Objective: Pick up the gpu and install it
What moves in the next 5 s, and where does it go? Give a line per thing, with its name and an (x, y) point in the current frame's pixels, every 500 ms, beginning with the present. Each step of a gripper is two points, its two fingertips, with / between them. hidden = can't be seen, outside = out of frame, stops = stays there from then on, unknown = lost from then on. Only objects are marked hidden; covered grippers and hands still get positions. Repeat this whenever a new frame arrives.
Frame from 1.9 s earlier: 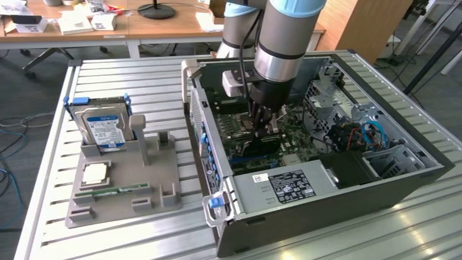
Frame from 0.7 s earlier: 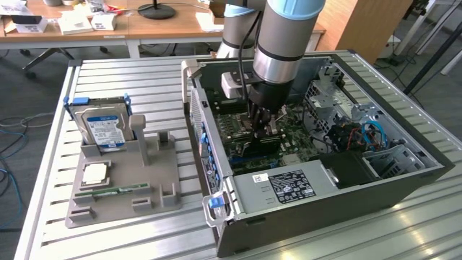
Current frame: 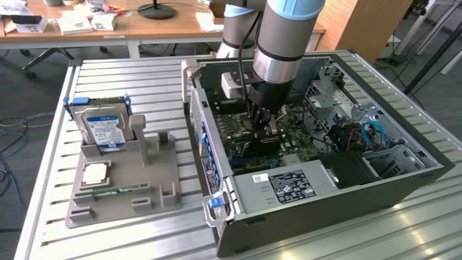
gripper: (252, 141)/(252, 141) (252, 141)/(252, 141) (253, 140)/(253, 140) (253, 138)/(253, 138) (254, 135)/(254, 135) (255, 133)/(255, 133) (256, 129)/(256, 129) (257, 126)/(257, 126) (257, 123)/(257, 123) (258, 120)/(258, 120) (259, 117)/(259, 117)

